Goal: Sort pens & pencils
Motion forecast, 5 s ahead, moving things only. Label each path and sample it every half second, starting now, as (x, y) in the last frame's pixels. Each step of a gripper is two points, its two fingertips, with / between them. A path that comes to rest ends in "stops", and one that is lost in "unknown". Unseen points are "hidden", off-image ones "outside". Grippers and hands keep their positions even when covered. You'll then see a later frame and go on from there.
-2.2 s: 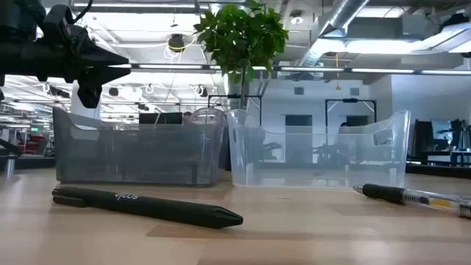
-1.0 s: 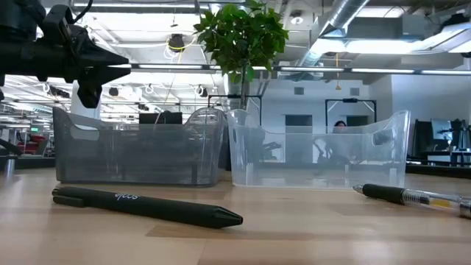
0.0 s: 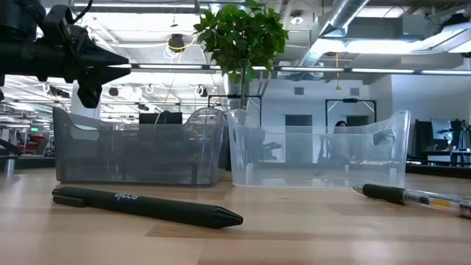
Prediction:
robot's left gripper: (129, 70)/(127, 63) (130, 73)/(131, 66) (130, 76)/(130, 70) (130, 73)/(129, 66) (130, 74)/(129, 67) (130, 71)/(130, 65) (131, 70)/(130, 65) (130, 74)/(131, 69) stops
robot's right gripper: outside outside outside outside outside outside (369, 16)/(366, 25) (341, 63)/(344, 66) (329, 110)/(334, 111) (325, 105)/(329, 107) (323, 103)/(327, 105)

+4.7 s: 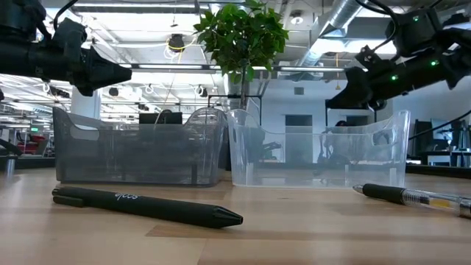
robot's right gripper: (324, 105)/(329, 106) (322, 102)/(327, 105) (323, 102)/(327, 105) (321, 101)/(328, 106) (316, 96)/(325, 101) (319, 88)/(325, 87) (311, 105)/(313, 99) (319, 145)/(315, 136) (321, 152)/(314, 144) (322, 153)/(313, 144) (326, 155)/(317, 147)

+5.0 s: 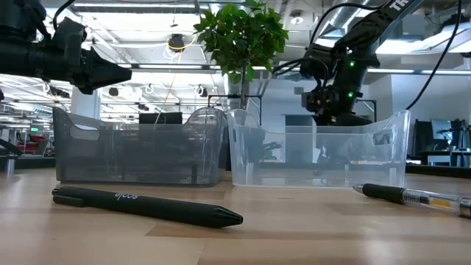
robot's right gripper: (326, 155)/(316, 147) (328, 155)/(318, 149) (326, 152)/(317, 147) (320, 158)/(312, 155) (320, 158)/(311, 155) (327, 171)/(318, 168) (326, 177)/(318, 173) (329, 178)/(325, 176) (325, 174)/(323, 172) (318, 150)/(317, 149) (309, 101)/(307, 102)

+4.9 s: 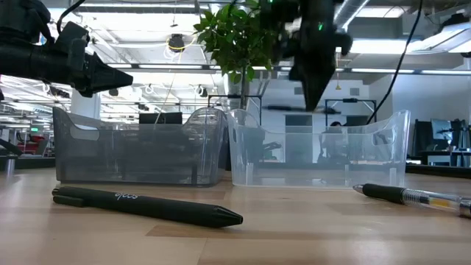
black retractable pen: (302, 110) (305, 91) (313, 126) (315, 142) (315, 146) (318, 171) (319, 177) stops
robot's right gripper: (311, 108)/(309, 109) (314, 92)/(313, 94) (321, 128)/(320, 129) (324, 145)/(324, 146) (322, 145)/(321, 145) (323, 142)/(322, 145) (306, 48)/(315, 60) (333, 1)/(351, 21) (375, 30)/(409, 55) outside/(428, 43) (379, 36)/(462, 91)

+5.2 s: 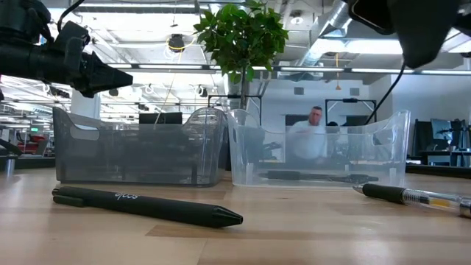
clear gel pen with black grip and yellow band: (428, 200) (428, 200) (428, 200) (430, 201) (431, 202) (431, 201) (431, 201) (411, 196) (390, 197) (254, 97) (306, 68)
robot's right gripper: (420, 64)/outside (456, 106)/outside outside outside outside outside outside outside (467, 234)/outside (262, 100)/(288, 115) (336, 74)/(347, 76)

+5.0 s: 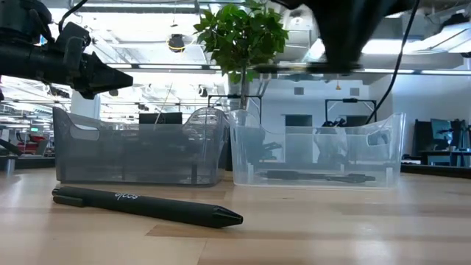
clear gel pen with black grip and yellow band: (306, 68) (291, 91) (309, 114) (314, 128) (315, 167) (315, 174) stops
robot's right gripper: (336, 74)/(347, 76) (320, 98)/(323, 96) (346, 120)/(345, 115) (352, 135)/(350, 129) (353, 136)/(351, 129) (325, 108)/(325, 99) (305, 46)/(310, 44) (336, 32)/(341, 34) (396, 69)/(404, 72) (394, 94)/(407, 94) (378, 111)/(391, 110)

